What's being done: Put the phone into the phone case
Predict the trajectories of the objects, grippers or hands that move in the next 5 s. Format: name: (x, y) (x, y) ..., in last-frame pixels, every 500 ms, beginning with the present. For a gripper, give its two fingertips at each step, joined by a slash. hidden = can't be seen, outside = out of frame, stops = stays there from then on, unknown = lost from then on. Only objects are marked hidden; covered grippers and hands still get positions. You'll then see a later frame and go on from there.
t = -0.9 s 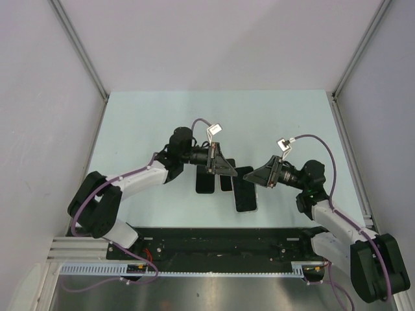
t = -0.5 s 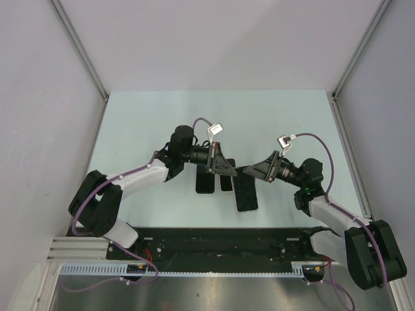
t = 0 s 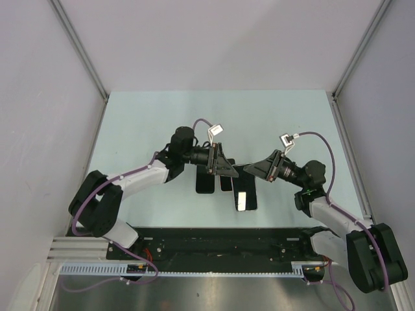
black phone in clear case: (244, 188) (244, 189) (245, 187) (245, 185) (245, 185) (245, 185) (246, 182) (251, 178) stops
robot's left gripper: (236, 174)/(239, 175) (238, 175)/(238, 175) (236, 172)/(240, 174) (239, 172)/(239, 172) (239, 173)/(239, 173) (238, 173)/(238, 173) (228, 165)/(237, 167) (199, 153)/(216, 160) (185, 159)/(204, 167) (183, 157)/(202, 165) (184, 156)/(202, 165)
robot's right gripper: (244, 167)/(244, 167) (244, 169)/(244, 169) (245, 168)/(246, 167) (246, 165)/(246, 165) (249, 176)/(250, 174) (249, 182)/(249, 182) (251, 180)/(251, 180) (254, 174)/(254, 174) (257, 174)/(257, 174) (258, 170)/(264, 173) (261, 163)/(279, 166)

